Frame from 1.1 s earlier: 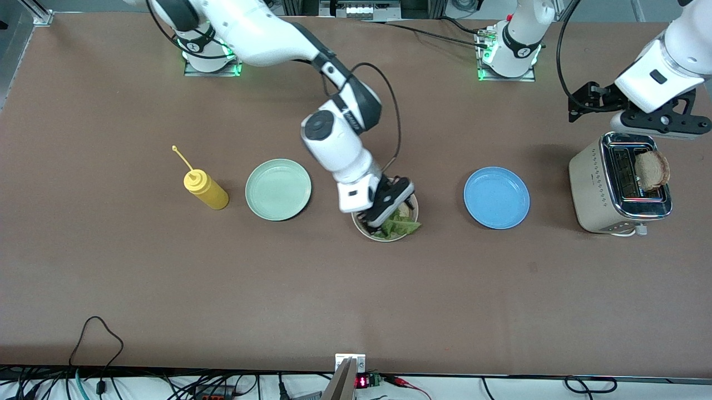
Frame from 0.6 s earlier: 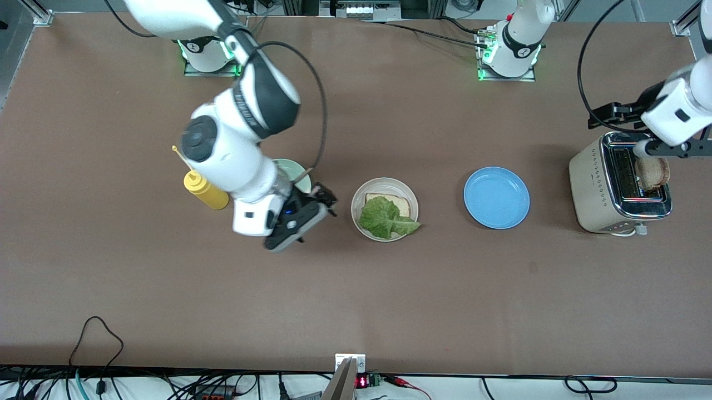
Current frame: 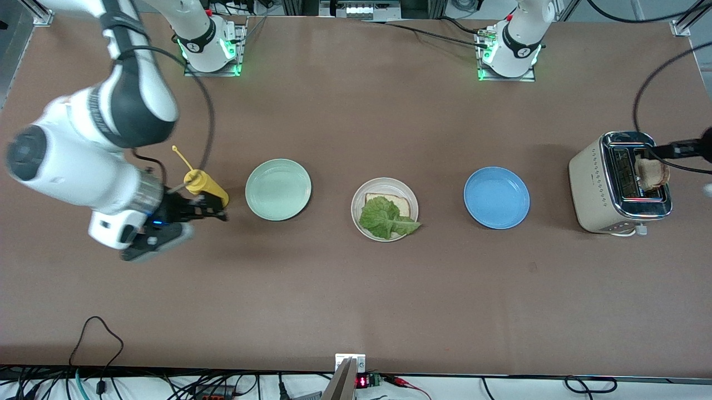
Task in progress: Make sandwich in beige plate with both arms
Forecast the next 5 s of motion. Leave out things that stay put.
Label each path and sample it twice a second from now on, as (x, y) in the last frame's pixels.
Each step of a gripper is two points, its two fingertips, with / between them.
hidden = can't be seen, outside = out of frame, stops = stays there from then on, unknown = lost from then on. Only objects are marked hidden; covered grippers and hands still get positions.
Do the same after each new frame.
toasted bread slice: (649, 172) (649, 172) (649, 172) (648, 171) (648, 168) (664, 153) (629, 144) (524, 159) (443, 182) (406, 193) (384, 203)
robot's left gripper: (645, 155)/(682, 150) (672, 177)/(708, 178) (649, 177)/(679, 179) (651, 166)/(657, 167) (654, 163)/(657, 164) (684, 141)/(688, 142) (657, 126)/(660, 127) (538, 154)/(540, 157) (445, 178)/(446, 180) (408, 193)/(408, 195) (400, 201)/(400, 202)
robot's right gripper: (187, 234)/(221, 218) (112, 197)/(151, 187) (76, 155)/(118, 149) (56, 149)/(101, 148) (37, 138)/(84, 139) (33, 136)/(80, 137) (55, 136)/(101, 135) (70, 137)/(116, 133) stops

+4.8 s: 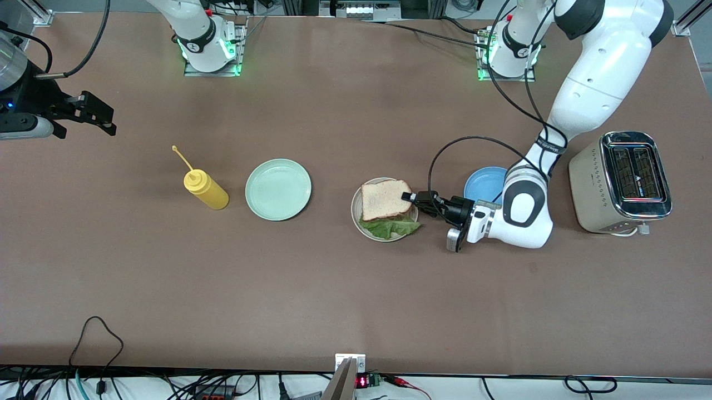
robot's left gripper: (402, 196)/(402, 198) (397, 203)/(398, 205) (400, 203)/(401, 205) (405, 199)/(410, 208) (421, 198)/(436, 211) (437, 192)/(458, 206) (483, 179)/(514, 194) (535, 163)/(575, 176) (592, 145)/(639, 150) (579, 133)/(626, 139) (581, 133)/(628, 138)

